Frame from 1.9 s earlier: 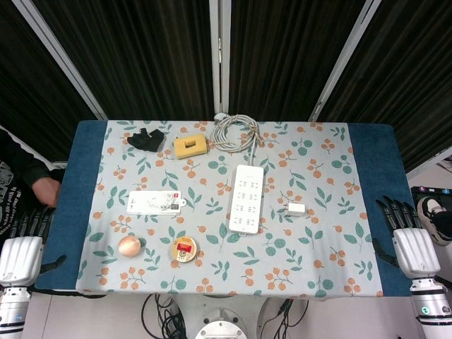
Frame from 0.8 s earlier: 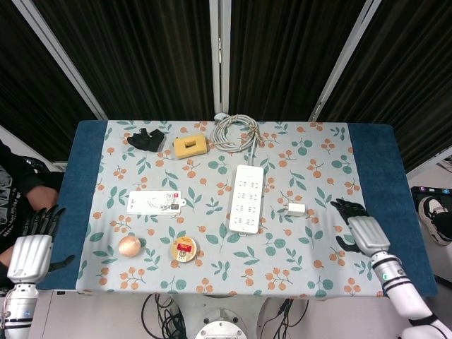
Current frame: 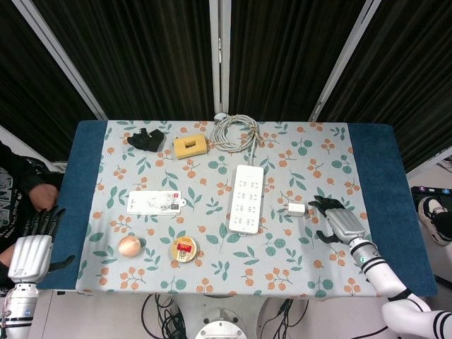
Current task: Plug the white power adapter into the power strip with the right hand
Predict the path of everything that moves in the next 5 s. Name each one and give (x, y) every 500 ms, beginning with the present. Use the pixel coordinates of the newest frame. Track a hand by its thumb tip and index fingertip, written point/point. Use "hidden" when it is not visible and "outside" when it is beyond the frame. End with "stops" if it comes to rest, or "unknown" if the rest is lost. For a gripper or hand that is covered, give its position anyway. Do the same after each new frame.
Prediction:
white power adapter: (296, 209) (296, 209) (285, 208) (280, 208) (278, 208) (278, 209) (277, 208) (273, 197) (259, 192) (254, 190) (252, 190)
right robot hand: (317, 231)/(308, 203) (315, 231)/(305, 207) (305, 230)/(293, 206) (302, 224)/(291, 198) (295, 219)/(285, 195) (284, 216)/(278, 199) (281, 214)/(277, 201) (276, 203)/(273, 190) (262, 199)/(258, 185) (256, 197)/(252, 183) (253, 196)/(250, 183)

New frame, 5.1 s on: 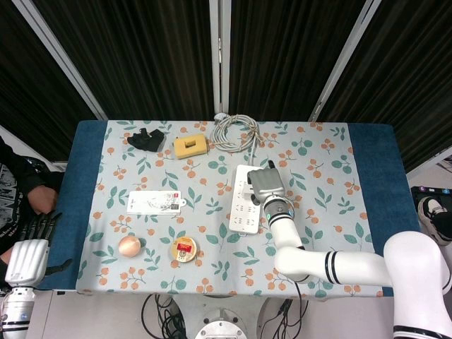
right robot hand: (253, 196)/(249, 183) (252, 196)/(248, 183) (248, 197)/(245, 183) (248, 198)/(244, 184) (249, 199)/(245, 184) (250, 201)/(244, 176) (257, 201)/(248, 169) (244, 196)/(242, 191) (235, 186)/(233, 180) (230, 188)/(228, 184) (223, 192)/(222, 188)

